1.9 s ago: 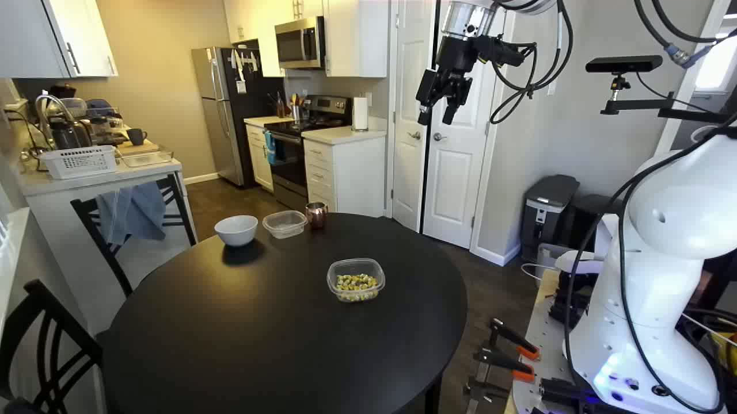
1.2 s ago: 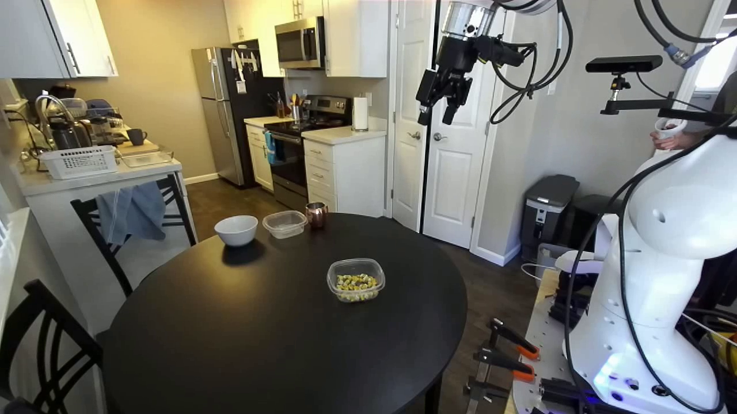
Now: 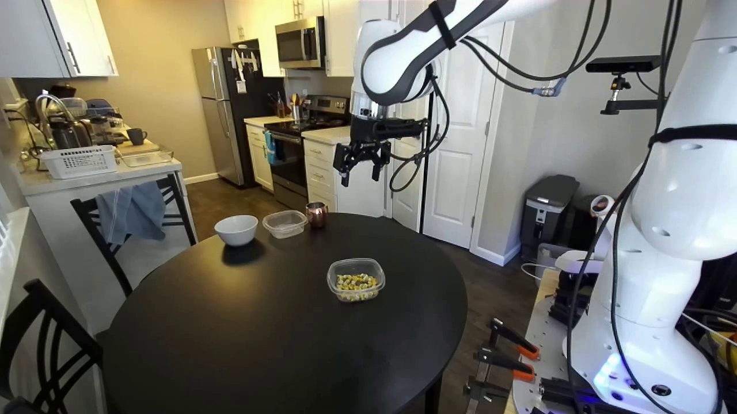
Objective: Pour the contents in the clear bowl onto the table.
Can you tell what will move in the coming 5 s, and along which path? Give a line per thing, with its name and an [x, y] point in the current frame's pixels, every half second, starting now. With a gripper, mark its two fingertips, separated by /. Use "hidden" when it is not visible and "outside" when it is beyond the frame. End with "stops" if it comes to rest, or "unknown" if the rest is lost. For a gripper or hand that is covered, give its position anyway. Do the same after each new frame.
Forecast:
clear plastic bowl: [356, 279] [356, 279] [356, 279] [356, 279] [356, 279] [357, 270] [362, 264] [371, 267] [380, 270] stops
yellow wrapped candies: [356, 286] [356, 286] [356, 286] [356, 286] [356, 286] [357, 276] [359, 270] [366, 273] [372, 276] stops
gripper: [374, 180]/[346, 186] [391, 201]/[365, 208] [389, 207]/[364, 216] [389, 220]/[364, 230] [394, 243]/[371, 256] [390, 244]/[369, 258] [386, 247]/[366, 260] [381, 245]/[361, 259] [384, 238]/[364, 253] [393, 223]/[379, 243] [406, 218]/[401, 240]

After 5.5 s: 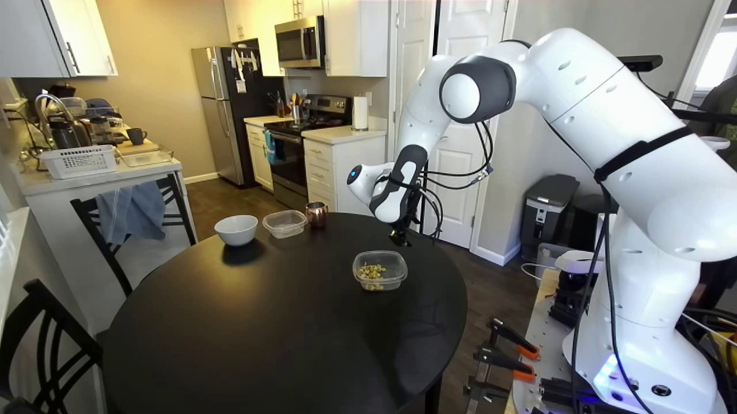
clear plastic bowl: [380, 270] [380, 270] [380, 270] [380, 270] [379, 265] [377, 252] [376, 258] stops
yellow wrapped candies: [372, 276] [372, 276] [372, 276] [372, 276] [373, 271] [375, 257] stops
gripper: [418, 224]/[410, 244] [424, 233]/[410, 249] [414, 241]/[394, 252] [409, 249]/[388, 258] [405, 251]/[393, 256] [400, 254]/[396, 256] [404, 250]/[392, 256] [407, 243]/[386, 252] [407, 245]/[386, 255] [406, 252]/[391, 260] [400, 254]/[394, 256]

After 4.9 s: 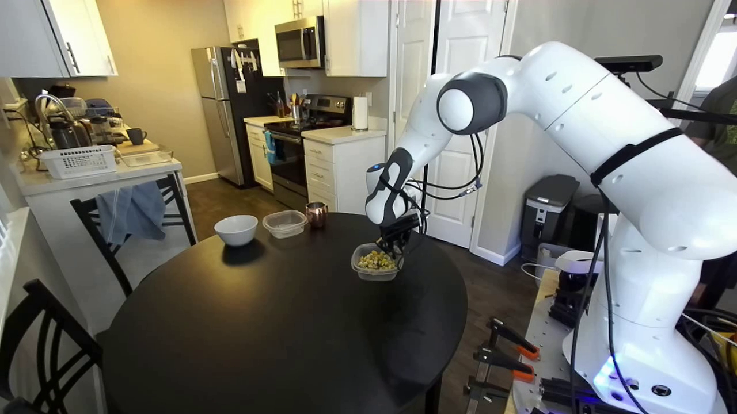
clear plastic bowl: [378, 262] [370, 251] [374, 243] [356, 233] [353, 210] [351, 185] [346, 159] [344, 113] [350, 73] [370, 74] [398, 132]
yellow wrapped candies: [377, 262] [369, 252] [370, 247] [353, 239] [350, 237] [347, 235] [343, 239] [342, 269] [341, 288] stops
gripper: [401, 255]/[395, 258] [389, 241]/[387, 241] [389, 226]/[388, 227] [369, 211]/[368, 212] [355, 212]/[354, 213] [354, 180]/[353, 181] [359, 132]/[358, 133] [354, 86]/[353, 87] [368, 38]/[367, 39] [385, 32]/[383, 33] [409, 108]/[409, 109]

